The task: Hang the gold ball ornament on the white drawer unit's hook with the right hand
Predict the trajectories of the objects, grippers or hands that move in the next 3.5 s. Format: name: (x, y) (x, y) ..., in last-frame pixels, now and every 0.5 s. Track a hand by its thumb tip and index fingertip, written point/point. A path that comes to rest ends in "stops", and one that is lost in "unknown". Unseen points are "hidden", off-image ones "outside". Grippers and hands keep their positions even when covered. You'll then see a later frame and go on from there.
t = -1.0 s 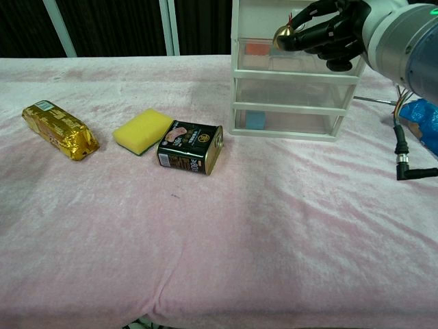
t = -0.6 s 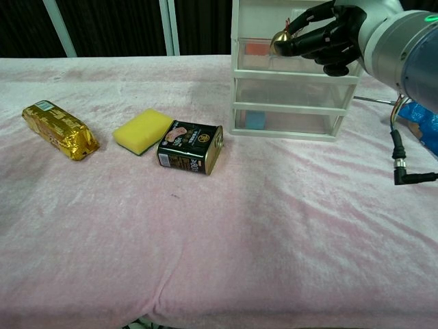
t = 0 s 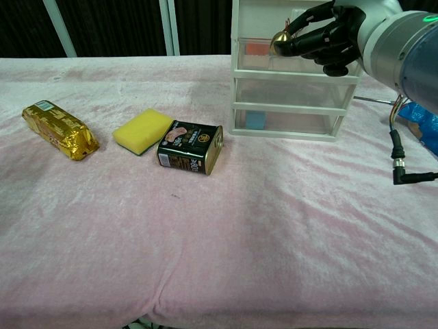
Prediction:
gold ball ornament: (281, 43) (281, 43) (276, 53) (270, 68) (272, 71) (287, 101) (282, 107) (282, 107)
five-fingered robot hand: (276, 47)/(287, 32) (276, 47)/(287, 32) (271, 57)/(283, 42) (264, 72)/(275, 57) (266, 76)/(277, 60) (267, 97)/(284, 64) (281, 109)/(306, 59) (335, 113)/(342, 66)

